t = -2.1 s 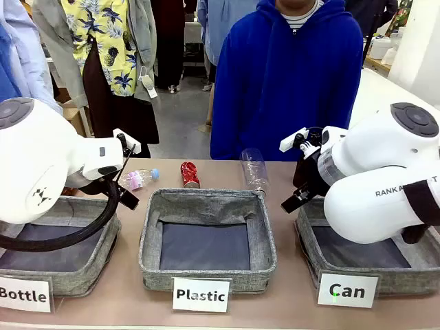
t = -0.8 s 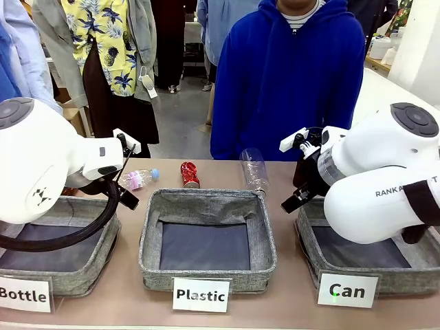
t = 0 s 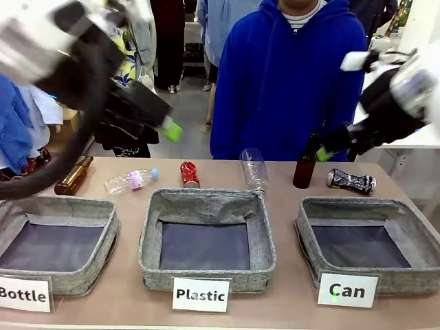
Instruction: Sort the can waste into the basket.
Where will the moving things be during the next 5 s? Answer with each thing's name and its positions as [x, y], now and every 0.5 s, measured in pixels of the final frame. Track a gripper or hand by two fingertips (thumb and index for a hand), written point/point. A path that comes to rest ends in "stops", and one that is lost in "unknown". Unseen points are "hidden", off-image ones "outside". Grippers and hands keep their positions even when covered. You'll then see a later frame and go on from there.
large clear plastic bottle: [254, 172] [254, 172] [255, 172] [256, 173] [256, 163] [241, 170] [220, 202] [214, 241] [204, 243] stops
hand on the left: outside [262, 126]/[262, 133] [265, 144]/[262, 152] [270, 169]/[262, 177] [269, 157]/[252, 171] [259, 164]/[222, 183] [246, 199]/[190, 214] [250, 204]/[199, 221] [252, 167]/[229, 181] [256, 142]/[254, 146] [261, 141]/[259, 145]
robot's left gripper: [171, 134]/[139, 131] [149, 134]/[120, 133] [123, 133]/[105, 138] outside/[0, 166] outside outside [66, 151]/[47, 176] [122, 150]/[94, 164] [45, 143]/[28, 170] [75, 142]/[53, 165] [148, 156]/[116, 166]
robot's right gripper: [357, 152]/[323, 154] [397, 155]/[371, 142] [407, 169]/[383, 152] outside outside outside stops

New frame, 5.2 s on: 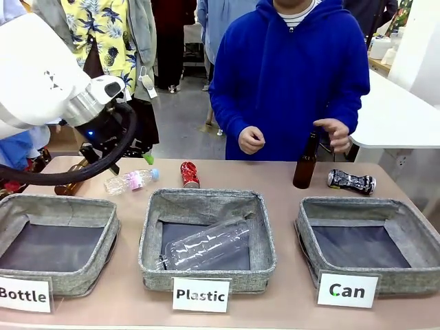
brown glass bottle: [306, 162] [306, 162] [295, 133] [276, 123] [230, 117] [150, 133] [107, 204] [81, 247] stops
hand on the left: [263, 140]/[261, 144] [262, 140]/[260, 146] [269, 132]/[267, 140] [267, 127]/[270, 136] [236, 125]/[231, 132] [165, 139]/[140, 141] [117, 197]/[85, 200] [95, 204]/[67, 209] [148, 153]/[139, 158] [203, 151]/[199, 155] outside
hand on the right: [314, 124]/[333, 135] [300, 146]/[302, 153] [290, 113]/[291, 118] [272, 104]/[272, 110] [272, 108]/[269, 118] [299, 130]/[290, 145] [313, 149]/[313, 158] outside outside outside outside
robot's left gripper: [151, 163]/[120, 172] [155, 160]/[124, 170] [183, 161]/[153, 165] [177, 149]/[149, 156] [82, 113]/[70, 136] outside outside outside outside [26, 89]/[2, 117] [115, 132]/[84, 146]

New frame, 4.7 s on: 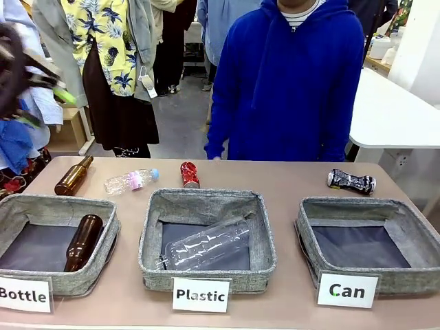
brown glass bottle: [73, 177] [73, 177] [73, 177] [73, 177] [73, 176] [70, 182] [55, 211] [41, 240] [45, 248] stops
hand on the left: [219, 160]/[214, 164] outside outside [82, 146]/[66, 147] [78, 169]/[61, 161] [80, 190]/[60, 177] [70, 213]/[43, 205] [60, 236]/[27, 234] [54, 233]/[27, 230] [95, 160]/[84, 160] outside
robot's left gripper: [67, 101]/[38, 123] [138, 148]/[107, 158] [181, 170]/[151, 174] [186, 176]/[156, 177] [171, 152]/[142, 159] [9, 185]/[7, 196] outside outside outside outside [29, 92]/[7, 127]

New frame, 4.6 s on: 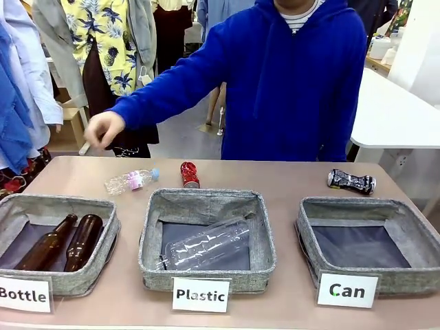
small water bottle with pink label and blue cap: [131, 181] [131, 181] [131, 181] [131, 181] [131, 181] [131, 181] [132, 177] [141, 170] [160, 170] [165, 226] [162, 233]
hand on the left: [103, 146]/[96, 146] outside outside outside [140, 140]/[129, 144] [138, 164]/[119, 163] [143, 182]/[113, 173] [155, 176]/[121, 158] [181, 182]/[140, 143] [186, 213]/[142, 195] [195, 178]/[165, 184]
robot's left gripper: outside [65, 98]/[37, 128] [165, 146]/[131, 154] [168, 145]/[133, 153] [202, 152]/[171, 162] [163, 115]/[136, 136] [1, 116]/outside outside outside outside [58, 134]/[36, 161]

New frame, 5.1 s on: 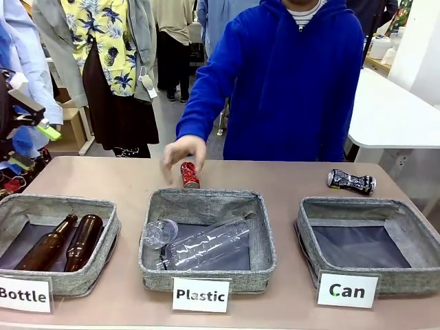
crushed red can: [190, 175] [190, 175] [190, 175] [190, 175] [190, 175] [193, 175] [195, 175] [193, 175] [195, 174] [195, 173] [191, 166]
robot's left gripper: [57, 138]/[33, 164] [100, 144]/[71, 165] [179, 159]/[146, 167] [182, 165]/[151, 172] [197, 161]/[167, 167] [212, 174]/[185, 177] [209, 184]/[182, 187] [207, 184]/[180, 186] [200, 187]/[192, 188] [196, 185]/[192, 185] [194, 178]/[194, 178]

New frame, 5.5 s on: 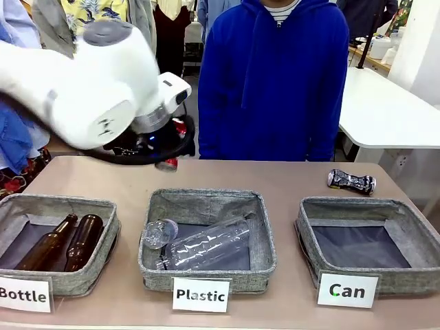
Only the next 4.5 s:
crushed red can: [173, 144] [209, 153] [246, 161] [336, 188] [360, 198] [371, 198] [370, 229] [366, 254] [357, 258] [343, 253]
robot's left gripper: [174, 162]/[174, 162] [153, 190]/[153, 190] [197, 183]/[197, 183] [360, 214]/[360, 214] [373, 222]/[373, 222] [379, 217]/[368, 208] [383, 220]/[365, 205] [376, 204]/[346, 182] [272, 179]/[244, 163] [119, 165]/[95, 173]
robot's right gripper: outside outside outside outside outside outside outside outside outside [373, 188]/[374, 158]

